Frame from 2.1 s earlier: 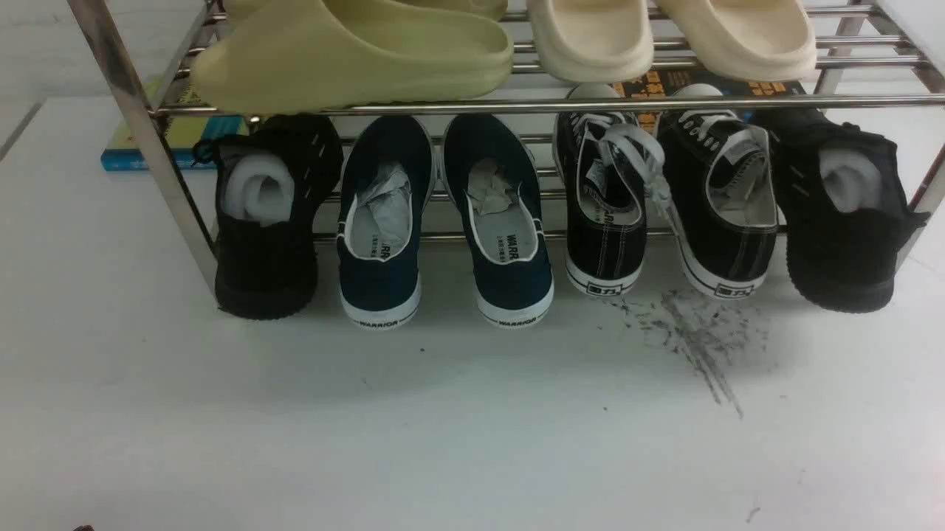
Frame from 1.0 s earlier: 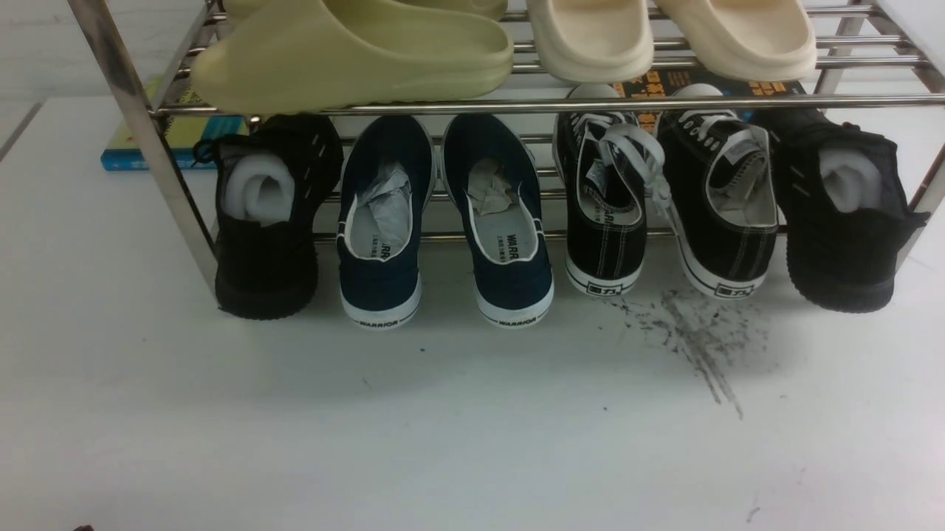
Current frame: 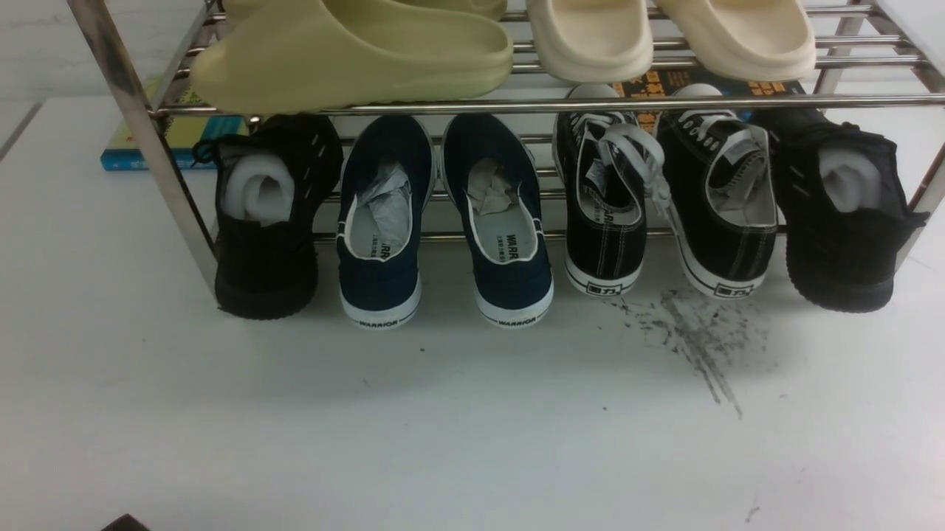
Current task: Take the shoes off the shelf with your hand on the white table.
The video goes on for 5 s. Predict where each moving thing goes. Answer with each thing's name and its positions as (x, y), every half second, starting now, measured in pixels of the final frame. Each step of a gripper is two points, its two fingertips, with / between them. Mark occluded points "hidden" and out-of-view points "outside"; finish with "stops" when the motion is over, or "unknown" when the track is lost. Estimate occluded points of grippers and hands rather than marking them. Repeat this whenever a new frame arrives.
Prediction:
navy slip-on shoe: (384, 220) (384, 220) (384, 220) (384, 220) (384, 220) (384, 220) (382, 222) (377, 250) (387, 333) (333, 436) (378, 445)
robot's left gripper: outside (94, 513)/(101, 491) (70, 455)/(70, 454) (176, 339)/(176, 338) (404, 234)/(430, 233) (394, 219)/(434, 228) (398, 246)/(434, 253) (421, 257)/(425, 258) (437, 338)/(442, 339) (365, 465)/(370, 466) (435, 513)/(440, 514)

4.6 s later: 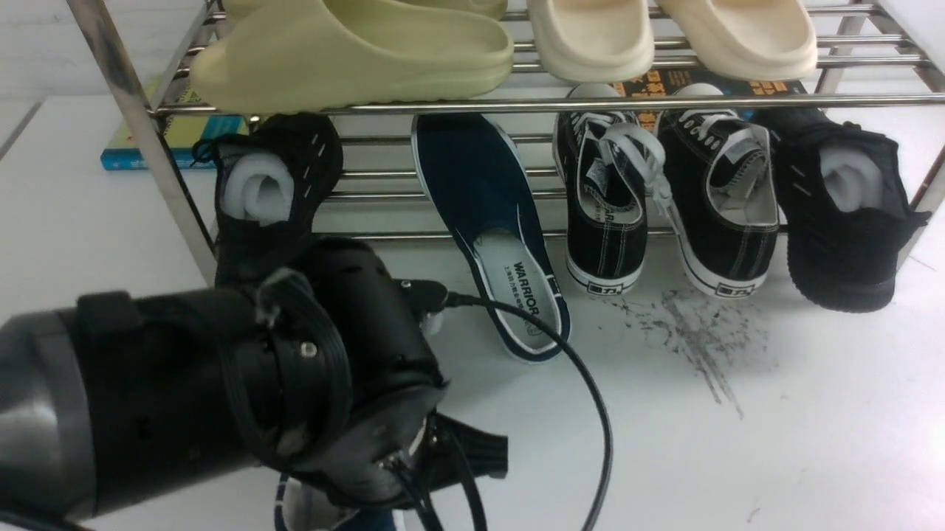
navy slip-on shoe: (343, 454) (387, 443) (396, 436) stops
navy slip-on shoe: (493, 232) (493, 232) (493, 232) (493, 232) (493, 232) (493, 232) (493, 232) (492, 227) (533, 298) (551, 407) (549, 423)
robot's left gripper: (388, 475)/(393, 475) (445, 522)/(450, 523) (433, 515)/(460, 516) (396, 313)/(449, 308) (487, 251)/(531, 233) (455, 302)/(493, 280) (477, 331)/(514, 316) (507, 318)/(512, 315) (501, 393)/(504, 392) (500, 500)/(504, 500) (523, 518)/(529, 518)

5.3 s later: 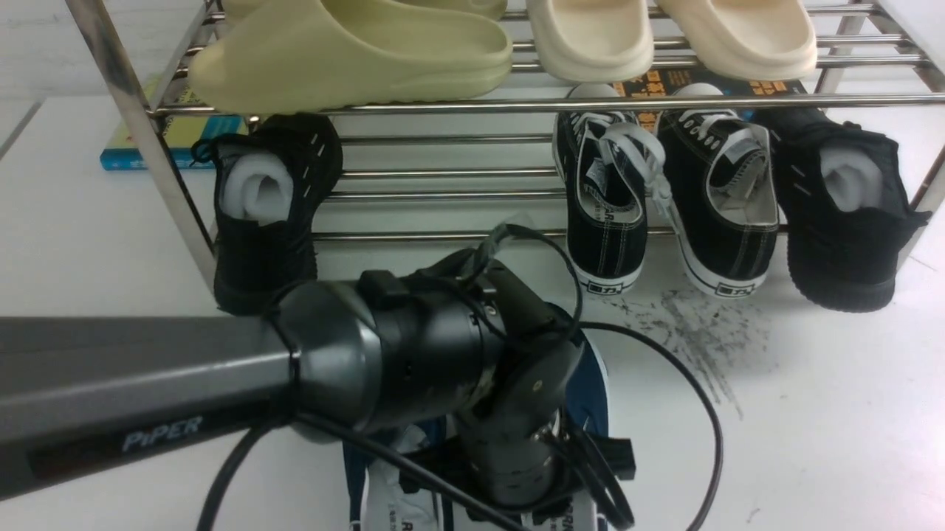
robot's left gripper: (515, 514)/(539, 513) (425, 391)/(447, 394) (189, 464)/(189, 464) outside outside outside (113, 530)/(121, 529) outside stops

